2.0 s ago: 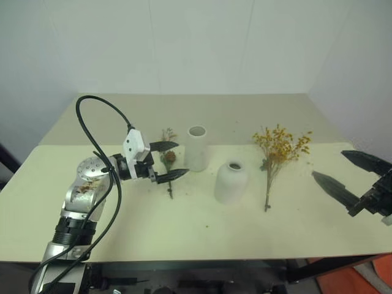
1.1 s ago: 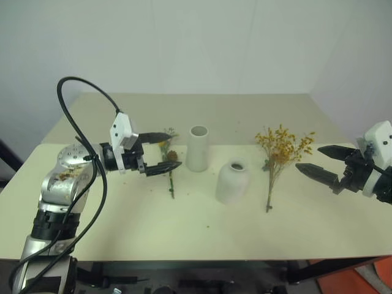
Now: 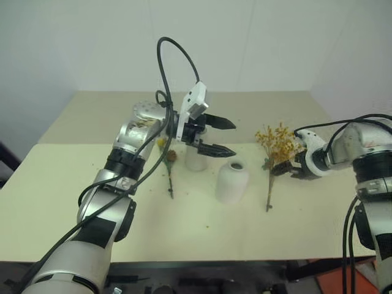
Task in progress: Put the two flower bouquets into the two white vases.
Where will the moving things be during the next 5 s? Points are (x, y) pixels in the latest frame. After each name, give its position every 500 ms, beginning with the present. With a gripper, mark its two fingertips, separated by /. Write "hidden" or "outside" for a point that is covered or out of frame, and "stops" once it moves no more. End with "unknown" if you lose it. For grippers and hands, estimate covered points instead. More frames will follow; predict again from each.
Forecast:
yellow flower bouquet: (279, 159) (276, 159) (273, 152) (287, 103) (301, 54) (276, 62) (266, 75) (236, 115) (243, 130) stops
left gripper: (236, 127)/(236, 154) (237, 128)/(237, 155) (222, 130)/(224, 157) (218, 137)/(219, 164) (214, 144)/(214, 170) (214, 146)/(214, 171) (215, 146)/(214, 172) (214, 146)/(214, 172) (215, 146)/(214, 172) (197, 148)/(198, 174) (146, 152)/(160, 170)
right gripper: (275, 167)/(271, 173) (273, 169)/(258, 176) (271, 165)/(268, 168) (267, 131)/(263, 133) (262, 97)/(258, 98) (239, 110)/(235, 111) (239, 121)/(234, 123) (236, 134)/(223, 142) (252, 145)/(228, 159) (292, 151)/(275, 168) (276, 134)/(263, 151)

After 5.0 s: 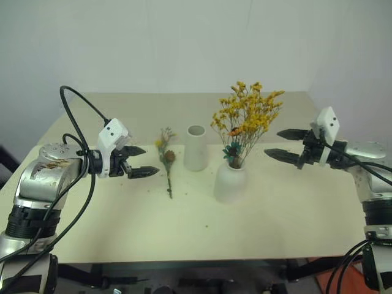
small bouquet with pine cone: (168, 159) (168, 159) (168, 159) (168, 159) (168, 159) (168, 145) (169, 86) (187, 65) (196, 69) (195, 47) (196, 56)
left gripper: (146, 152)/(160, 170) (154, 159)/(167, 168) (157, 161)/(173, 168) (164, 170)/(180, 173) (167, 171)/(172, 172) (161, 159)/(165, 161) (165, 112)/(168, 115) (183, 96)/(185, 99) (190, 101)/(193, 104) (191, 80)/(194, 82) (195, 87)/(199, 88)
right gripper: (276, 134)/(263, 151) (268, 129)/(255, 146) (265, 133)/(253, 150) (264, 134)/(252, 151) (264, 134)/(252, 151) (263, 134)/(251, 150) (259, 132)/(247, 146) (248, 130)/(237, 144) (249, 130)/(238, 145) (251, 129)/(241, 143) (252, 129)/(242, 144)

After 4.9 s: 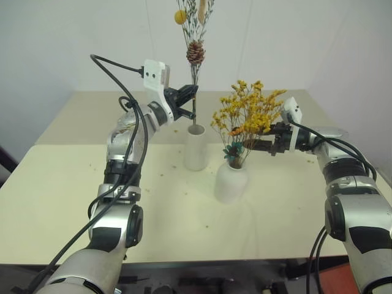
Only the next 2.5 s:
small bouquet with pine cone: (195, 55) (198, 63) (200, 85) (203, 107) (205, 116) (205, 116)
left gripper: (195, 85)/(198, 87) (197, 92)/(201, 94) (187, 101)/(197, 109) (176, 110)/(192, 123) (167, 122)/(183, 139) (171, 138)/(182, 162)
right gripper: (252, 129)/(242, 144) (252, 129)/(242, 144) (254, 129)/(244, 144) (256, 130)/(246, 144) (271, 139)/(260, 154) (292, 153)/(279, 172)

